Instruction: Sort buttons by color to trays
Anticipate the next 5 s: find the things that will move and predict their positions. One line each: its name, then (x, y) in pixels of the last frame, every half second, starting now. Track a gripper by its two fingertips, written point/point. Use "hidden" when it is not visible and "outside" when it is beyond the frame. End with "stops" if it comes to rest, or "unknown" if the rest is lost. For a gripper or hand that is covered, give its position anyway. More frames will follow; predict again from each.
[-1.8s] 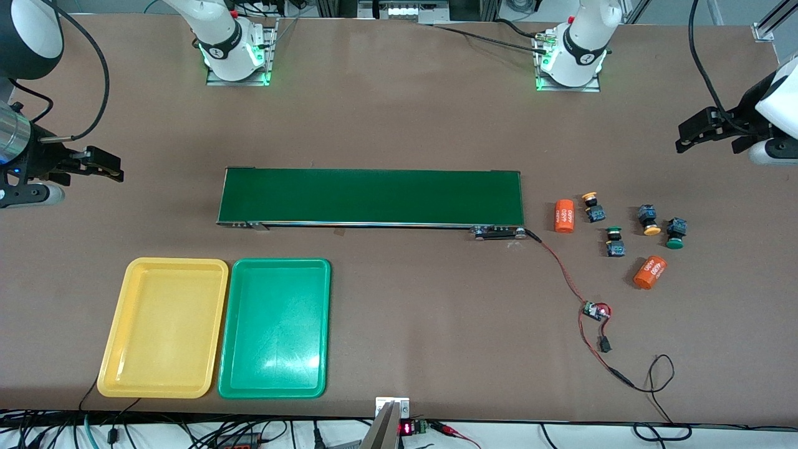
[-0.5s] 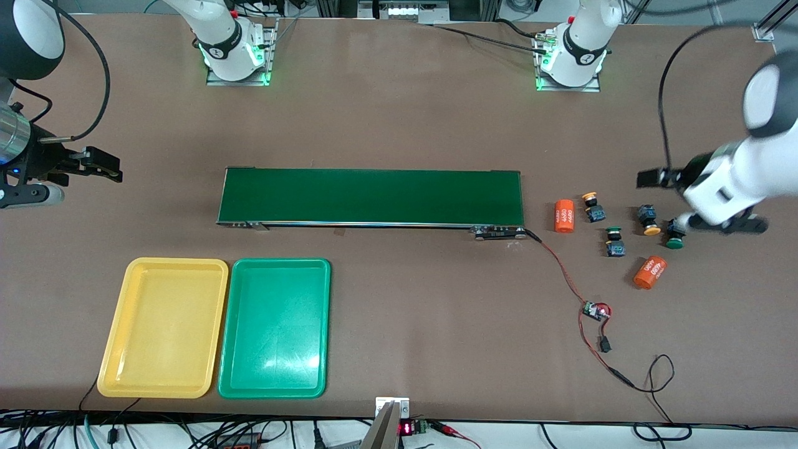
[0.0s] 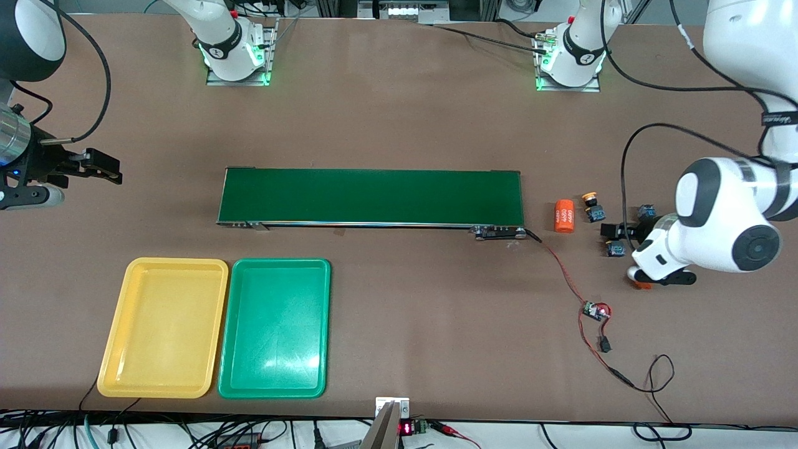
green push button: (615, 242) (615, 242) (615, 242) (615, 242) (615, 242) (612, 241) (591, 228) (551, 205) hidden hidden hidden
robot's left gripper: (604, 227)/(640, 229) (595, 230)/(628, 230) (590, 226)/(621, 226) (593, 228)/(623, 227) (594, 234)/(626, 235) (600, 238)/(618, 238) (594, 229)/(606, 230) (518, 195)/(530, 198) (489, 178)/(500, 181) (487, 185)/(503, 189) (514, 204)/(549, 208)

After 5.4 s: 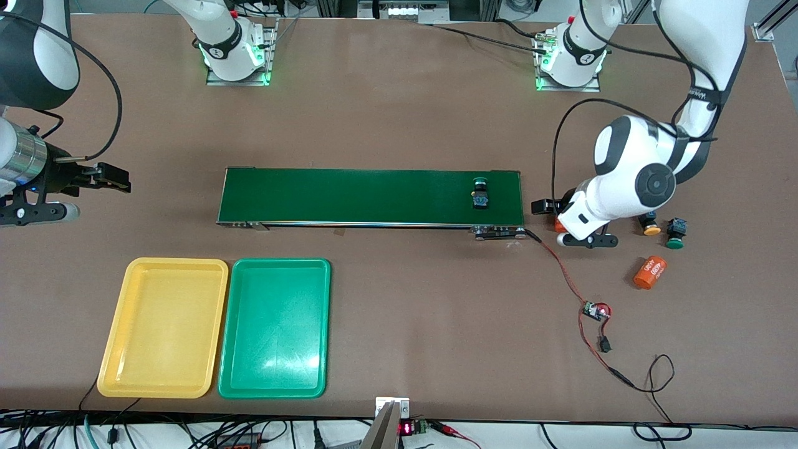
green push button: (480, 193) (472, 193) (465, 193) (458, 193) (451, 193) (444, 193) (438, 193) (430, 193) (423, 193) (416, 193) (408, 193)
orange cylinder: (564, 216) (564, 216) (564, 216) (564, 216) (565, 218) (554, 218) (529, 210) (518, 205) (507, 199) (497, 196) (489, 195)
robot's left gripper: (535, 211)/(568, 212) (555, 220)/(588, 223) (556, 219)/(588, 222) (554, 215)/(582, 218) (558, 216)/(574, 218) (555, 218)/(573, 221) (520, 192)/(534, 204) (517, 187)/(522, 204) (504, 187)/(506, 204) (502, 181)/(505, 209) (535, 195)/(546, 227)
robot's right gripper: (80, 192)/(127, 189) (88, 190)/(134, 186) (114, 177)/(155, 173) (149, 157)/(188, 155) (179, 156)/(218, 155) (192, 168)/(231, 166) (231, 180)/(269, 180) (238, 183)/(274, 184) (244, 186)/(280, 186) stops

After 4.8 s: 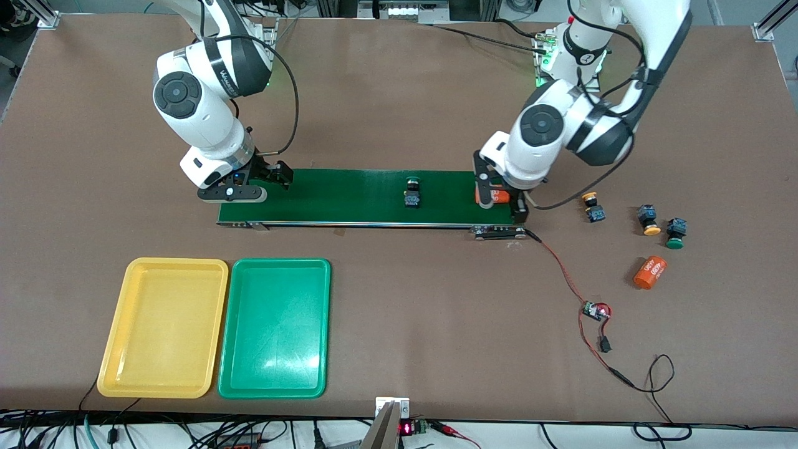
green push button: (411, 193) (404, 193) (396, 193) (388, 193) (381, 192) (372, 192) (365, 192) (357, 192) (351, 192) (344, 192) hidden
orange cylinder: (493, 196) (485, 195) (477, 195) (469, 195) (462, 195) (453, 195) (446, 195) (438, 195) (431, 195) (424, 195) (417, 195)
yellow push button: (594, 207) hidden (594, 207) (594, 207) (594, 207) (594, 206) (585, 200) (547, 190) (521, 192) (494, 193) (486, 194)
robot's left gripper: (508, 184)/(515, 217) (582, 207)/(603, 237) (610, 207)/(646, 213) (590, 211)/(623, 208) (582, 213)/(614, 210) (584, 212)/(604, 211) (585, 210)/(599, 211) (539, 194)/(554, 195) (505, 193)/(518, 195) (486, 197)/(505, 200) (512, 213)/(545, 215)
robot's right gripper: (247, 188)/(284, 187) (248, 188)/(284, 188) (257, 187)/(294, 188) (278, 186)/(313, 188) (298, 187)/(332, 187) (303, 186)/(338, 187) (306, 185)/(340, 187) (306, 185)/(339, 188) (312, 188)/(346, 190) (315, 190)/(349, 192) (323, 193)/(354, 193)

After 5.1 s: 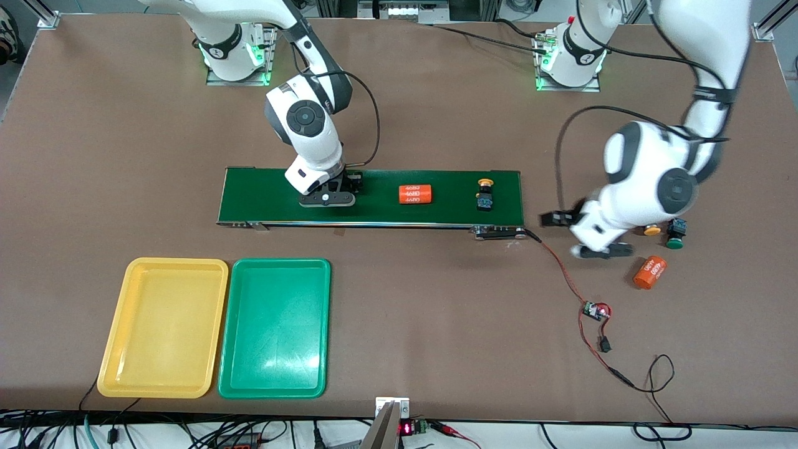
green push button: hidden hidden (287, 228) (258, 288) (266, 311) stops
orange cylinder: (415, 195) (408, 193) (400, 193) (393, 193) (385, 193) (376, 193) (368, 193) (360, 193) (353, 193) (345, 193) (338, 193)
yellow push button: (485, 195) (477, 195) (470, 195) (462, 195) (455, 194) (447, 194) (439, 194) (431, 193) (423, 193) (416, 193) (408, 193)
orange cylinder: (650, 272) (650, 272) (650, 272) (650, 272) (650, 272) hidden hidden hidden (499, 197) (497, 199) (491, 202)
robot's left gripper: (543, 224)/(576, 223) (603, 233)/(639, 237) (627, 249)/(658, 269) (634, 258)/(665, 279) (642, 258)/(670, 280) (631, 261)/(653, 278) (617, 248)/(630, 262) (535, 205)/(542, 222) (501, 189)/(501, 206) (497, 193)/(496, 210) (508, 193)/(510, 227)
robot's right gripper: (326, 195)/(353, 195) (320, 201)/(336, 201) (269, 240)/(287, 241) (238, 304)/(256, 304) (251, 318)/(268, 317) (249, 313)/(284, 311) (242, 255)/(282, 254) (244, 178)/(283, 179) (284, 166)/(319, 169) (287, 175)/(321, 178) (290, 182)/(324, 183)

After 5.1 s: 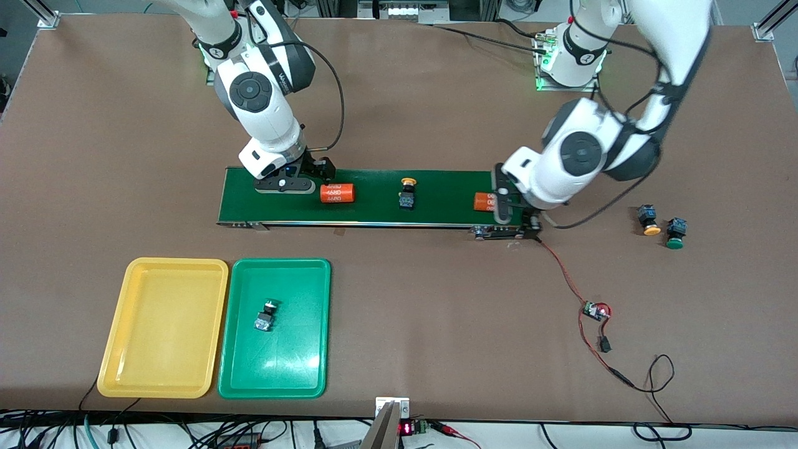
orange cylinder: (337, 193) (329, 193) (322, 192) (315, 192) hidden hidden hidden (286, 192) (280, 192) (273, 192) (267, 192)
yellow push button: (407, 193) (400, 193) (391, 193) (385, 193) (377, 193) (371, 193) (364, 193) (357, 192) (350, 192) hidden hidden
orange cylinder: (490, 202) (483, 200) (475, 199) (468, 198) (461, 197) (454, 197) (448, 197) (441, 196) (433, 196) (427, 196) (419, 196)
yellow push button: (648, 221) hidden (648, 221) (648, 221) (648, 221) (648, 221) (649, 222) (650, 223) (651, 227) (607, 218) (554, 207)
robot's left gripper: (517, 195)/(521, 229) (606, 206)/(622, 238) (630, 211)/(661, 225) (637, 200)/(668, 201) (634, 201)/(665, 200) (633, 204)/(663, 203) (634, 205)/(658, 204) (638, 206)/(650, 205) (641, 211)/(653, 211) (599, 198)/(611, 199) (541, 187)/(553, 188)
robot's right gripper: (290, 182)/(325, 183) (292, 184)/(326, 184) (295, 187)/(330, 188) (305, 189)/(339, 190) (311, 190)/(346, 189) (315, 190)/(350, 190) (321, 188)/(354, 190) (321, 189)/(355, 191) (329, 188)/(362, 189) (339, 194)/(354, 194) (311, 206)/(326, 207)

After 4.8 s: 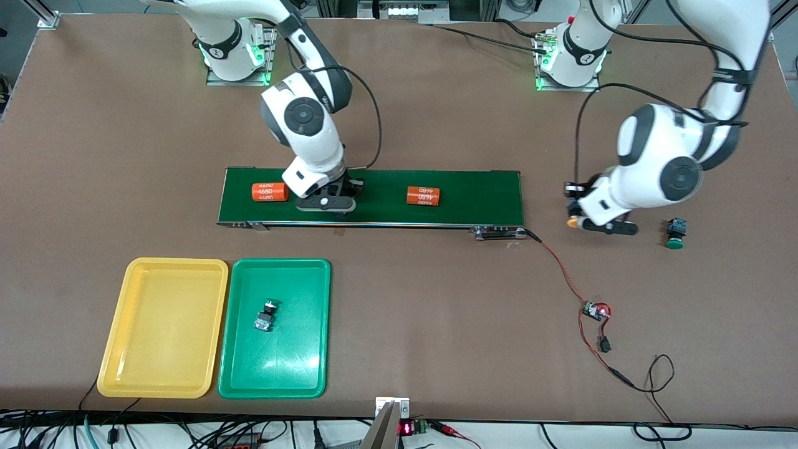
orange cylinder: (269, 192) (263, 192) (255, 191) (248, 191) (241, 191) (233, 191) (226, 191) (213, 195) (197, 227) stops
yellow push button: hidden (273, 207) (190, 253) (174, 282) (170, 303) (175, 309) stops
orange cylinder: (423, 196) (415, 196) (409, 196) (401, 196) (394, 195) (386, 195) (378, 195) (371, 195) (363, 195) (355, 195) (348, 195)
yellow push button: (575, 212) (527, 200) (510, 198) (502, 198) (493, 198) (485, 198) (478, 198) (469, 198) (462, 198) (454, 198) (446, 198)
robot's left gripper: (569, 194)/(580, 195) (518, 180)/(530, 181) (500, 179)/(511, 179) (494, 181)/(513, 182) (525, 197)/(556, 194) (619, 219)/(653, 215) (641, 229)/(678, 234) (665, 231)/(699, 241) (669, 232)/(700, 243) (662, 229)/(692, 241) (659, 226)/(687, 237)
robot's right gripper: (334, 200)/(349, 201) (260, 216)/(277, 216) (183, 249)/(200, 249) (156, 283)/(172, 282) (162, 302)/(177, 301) (144, 296)/(180, 293) (166, 242)/(206, 243) (238, 184)/(276, 189) (282, 168)/(317, 173) (287, 177)/(322, 180) (293, 180)/(328, 181)

